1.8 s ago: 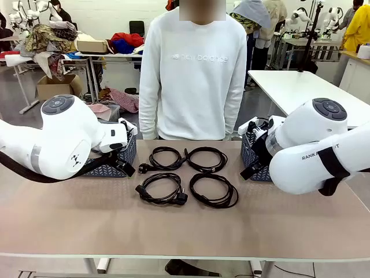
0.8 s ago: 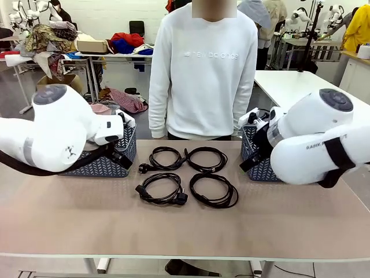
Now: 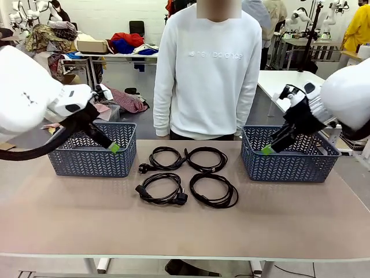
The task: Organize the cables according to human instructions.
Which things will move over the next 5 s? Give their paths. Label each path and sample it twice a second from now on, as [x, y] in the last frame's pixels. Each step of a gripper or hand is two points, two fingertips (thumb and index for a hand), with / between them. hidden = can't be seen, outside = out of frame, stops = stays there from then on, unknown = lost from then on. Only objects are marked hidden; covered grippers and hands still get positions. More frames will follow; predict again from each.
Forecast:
hand on the right: outside outside outside outside [231, 145]/[234, 151] [255, 130]/[262, 137] [273, 116]/[283, 124] [272, 120]/[281, 129] [271, 120]/[279, 129] [274, 120]/[281, 130] [276, 120]/[283, 132]
robot's left gripper: [116, 150]/[105, 138] [108, 146]/[103, 135] stops
robot's right gripper: [272, 139]/[263, 152] [273, 132]/[271, 144] [271, 131]/[270, 142] [272, 132]/[271, 143] [272, 133]/[271, 143] [272, 132]/[271, 143] [272, 132]/[271, 143] [272, 132]/[271, 143] [272, 133]/[271, 143] [261, 138]/[259, 150] [248, 143]/[242, 154]

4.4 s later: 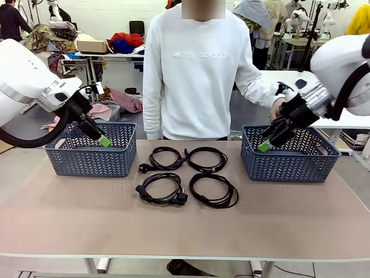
hand on the right: [273, 119]/[281, 130] [276, 120]/[283, 131] [278, 121]/[285, 133] [281, 122]/[287, 134] [281, 122]/[286, 134] [281, 122]/[286, 134] [282, 122]/[286, 134] [282, 122]/[286, 134] [282, 122]/[286, 134] outside outside
robot's right gripper: [263, 137]/[261, 148] [252, 142]/[246, 154] [245, 143]/[239, 153] [246, 143]/[238, 153] [245, 151]/[230, 160] [231, 156]/[214, 165] [224, 164]/[206, 174] [222, 168]/[205, 177] [222, 169]/[204, 178] [220, 178]/[200, 186] [216, 183]/[195, 191]

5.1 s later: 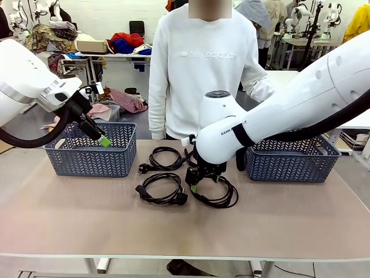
coiled black cable: [214, 191] [214, 191] [214, 191] [214, 190] [215, 190] [217, 189] [218, 187] [224, 181] [234, 160] [243, 140] [246, 134]
robot's right gripper: [215, 183]/[194, 191] [213, 184]/[192, 191] [212, 186]/[191, 194] [211, 188]/[192, 195] [205, 190]/[195, 194] [197, 192]/[196, 192] [199, 193]/[196, 193] [204, 190]/[202, 191] [207, 179]/[205, 181] [240, 154]/[240, 156] [248, 145]/[248, 147]

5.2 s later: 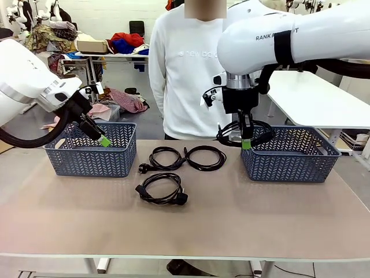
coiled black cable: [246, 134] [254, 132] [267, 131] [281, 131] [284, 133] [284, 146] [283, 158] [283, 163] stops
robot's right gripper: [246, 146]/[247, 148] [249, 146]/[249, 148] [270, 142]/[270, 143] [286, 143]/[287, 144] [287, 144]/[287, 145] [283, 142]/[284, 143] [282, 138]/[285, 144] [281, 133]/[287, 144] [281, 134]/[288, 144] [282, 134]/[287, 144] [271, 131]/[272, 141]

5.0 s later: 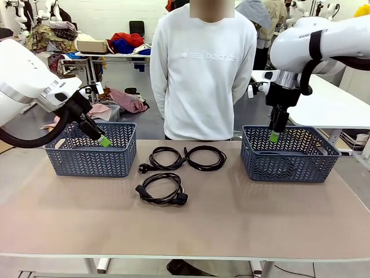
hand on the left: outside outside outside outside outside [115, 128]/[109, 132] [111, 125]/[105, 131] [106, 122]/[102, 131] [104, 123]/[99, 132] [102, 124]/[97, 134] [104, 124]/[99, 136]
robot's left gripper: [107, 144]/[103, 135] [107, 145]/[103, 135] [107, 145]/[103, 135] [107, 145]/[103, 135] [107, 145]/[103, 135] [107, 145]/[103, 135] [107, 145]/[103, 135] [107, 145]/[103, 135] [109, 145]/[106, 135] [130, 157]/[134, 142] [140, 173]/[148, 158]
robot's right gripper: [271, 131]/[272, 141] [255, 136]/[252, 148] [244, 152]/[241, 167] [244, 157]/[241, 172] stops

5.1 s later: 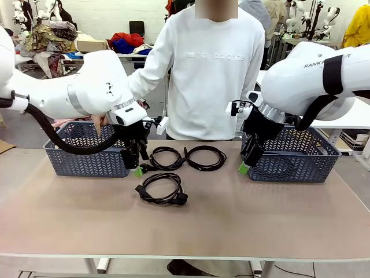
robot's left gripper: [140, 175]/[147, 159] [140, 175]/[148, 159] [140, 178]/[148, 161] [145, 195]/[153, 176] [148, 206]/[156, 185] [150, 210]/[158, 190] [152, 211]/[159, 192] [151, 213]/[159, 194] [151, 215]/[159, 197] [152, 217]/[159, 202] [156, 213]/[158, 208]

